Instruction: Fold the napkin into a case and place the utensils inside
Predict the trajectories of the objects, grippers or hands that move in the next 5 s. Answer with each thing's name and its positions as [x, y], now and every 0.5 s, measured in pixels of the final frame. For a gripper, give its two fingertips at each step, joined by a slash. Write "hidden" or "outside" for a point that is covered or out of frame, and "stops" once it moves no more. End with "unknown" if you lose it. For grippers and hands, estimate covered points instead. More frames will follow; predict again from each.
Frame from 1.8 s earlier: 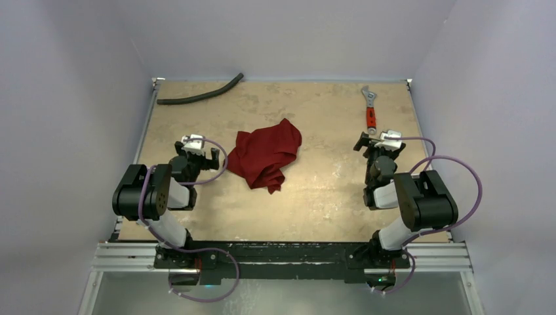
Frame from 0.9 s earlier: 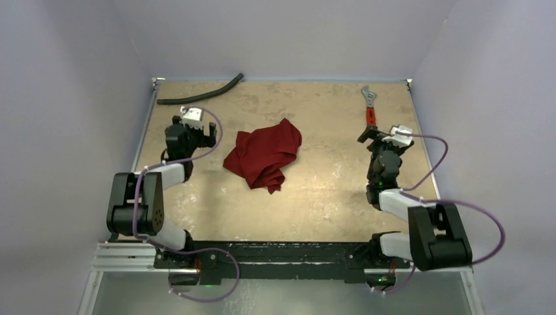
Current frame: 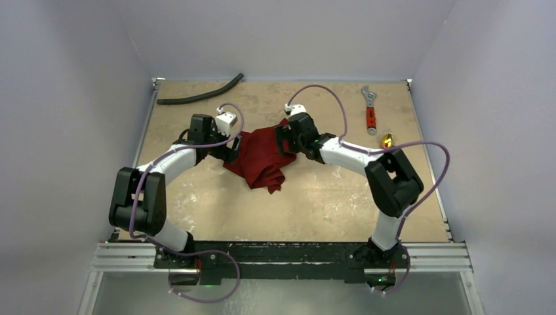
dark red cloth napkin: [265, 154] [265, 154] [262, 156] [266, 151] [270, 151] [271, 151] [272, 145] [275, 138] [285, 140] [296, 135] [310, 134]
robot's left gripper: [218, 146]/[238, 155] [219, 154]/[234, 163] [228, 159]/[230, 160] [220, 150]/[226, 154] [256, 144]/[269, 163] [251, 153]/[261, 167] [254, 156]/[255, 157] [245, 108]/[246, 109] [246, 117]/[247, 118] [226, 116]/[227, 118] [227, 136]/[228, 137]
robot's right gripper: [279, 147]/[301, 141] [272, 149]/[288, 143] [281, 142]/[281, 142] [307, 124]/[307, 124] [305, 115]/[305, 115] [305, 112]/[305, 112] [308, 111]/[308, 111] [318, 81]/[318, 81] [325, 75]/[325, 75] [332, 69]/[332, 69] [339, 60]/[339, 60]

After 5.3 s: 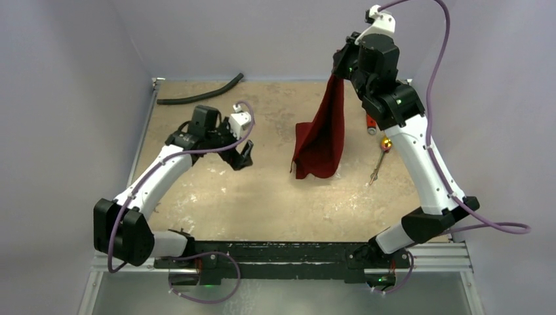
dark red cloth napkin: [321, 137] [319, 135] [320, 134] [314, 128] [293, 108] [271, 93] [276, 118] [279, 134] [279, 134] [277, 139] [272, 151]
robot's left gripper: [239, 147]/[253, 164] [267, 154]/[281, 173] [288, 150]/[299, 165] [266, 136]/[266, 137] [227, 56]/[228, 56] [211, 21]/[212, 22] [220, 158]/[222, 162] [219, 186]/[220, 190] [232, 159]/[235, 163] [227, 168]/[229, 172] [216, 189]/[217, 194]
robot's right gripper: [338, 53]/[338, 53] [335, 52]/[335, 52] [335, 52]/[335, 52] [336, 51]/[336, 51] [331, 20]/[331, 20] [340, 19]/[340, 19] [335, 149]/[340, 150] [332, 163]/[344, 166] [325, 143]/[327, 144] [329, 165]/[330, 165] [324, 196]/[325, 196]

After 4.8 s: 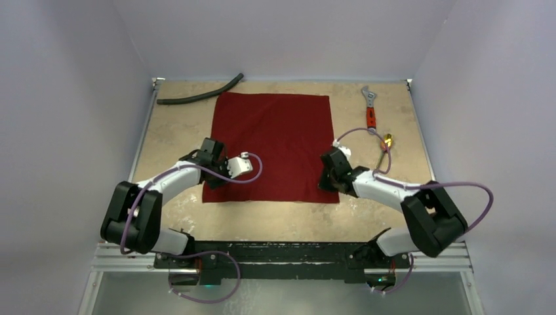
robot's left gripper: [220, 179]/[221, 184] [213, 180]/[217, 190] [208, 201]/[208, 212] [205, 202]/[205, 205] [208, 197]/[208, 198] [213, 185]/[213, 186] [205, 206]/[204, 216] [205, 206]/[204, 207] [208, 201]/[208, 202] [205, 201]/[205, 202] [209, 147]/[210, 148]
robot's right gripper: [320, 185]/[321, 185] [326, 194]/[330, 195] [328, 201]/[344, 208] [334, 209]/[343, 214] [334, 207]/[334, 207] [338, 195]/[338, 195] [333, 174]/[333, 174] [334, 172]/[334, 172] [341, 176]/[341, 176] [344, 178]/[344, 178] [335, 142]/[335, 142]

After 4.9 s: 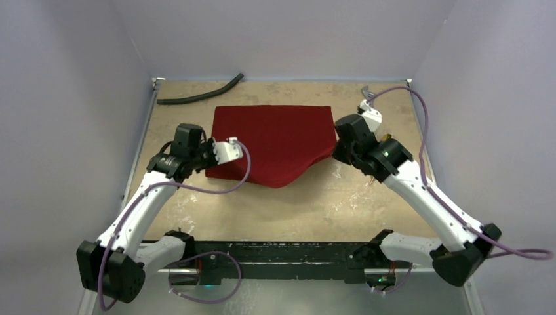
dark red cloth napkin: [271, 144] [274, 138] [276, 135] [276, 134] [275, 132] [275, 132] [275, 132] [272, 137] [266, 161] stops
robot's left gripper: [209, 154]/[210, 155] [212, 119]/[213, 120] [225, 118]/[225, 118] [220, 115]/[221, 115] [214, 109]/[215, 110] [213, 109]/[224, 119] [217, 119]/[230, 132] [221, 145]/[226, 151] [215, 178]/[220, 185] [203, 134]/[215, 142] [199, 144]/[209, 148]
robot's right gripper: [337, 149]/[337, 149] [335, 117]/[335, 117] [341, 116]/[341, 116] [338, 116]/[338, 116] [334, 105]/[334, 105] [325, 106]/[342, 113] [326, 118]/[340, 124] [323, 150]/[326, 151] [323, 185]/[327, 187] [317, 135]/[331, 140] [319, 136]/[332, 139]

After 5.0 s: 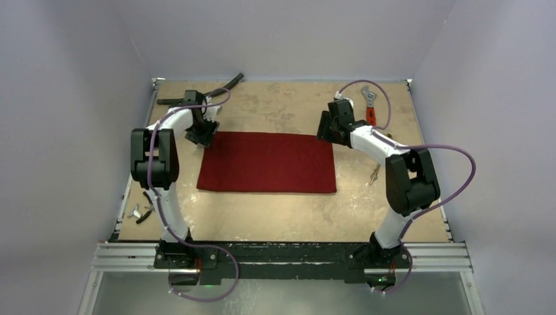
robot's left gripper: [199, 144]/[209, 148] [204, 141]/[214, 145] [206, 136]/[215, 139] [210, 138]/[211, 138] stops

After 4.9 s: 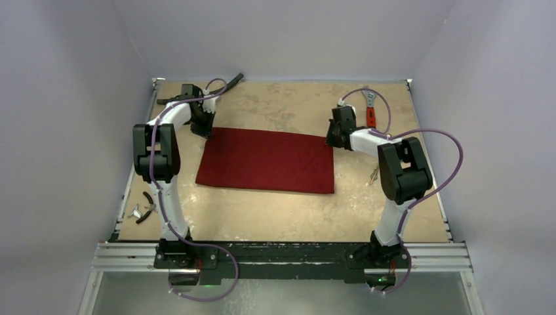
robot's right gripper: [329, 142]/[329, 142] [329, 135]/[329, 135] [323, 139]/[334, 141] [326, 139]/[330, 141] [327, 140]/[327, 140] [329, 131]/[329, 131] [325, 138]/[329, 139] [275, 114]/[281, 115] [248, 127]/[251, 127] stops

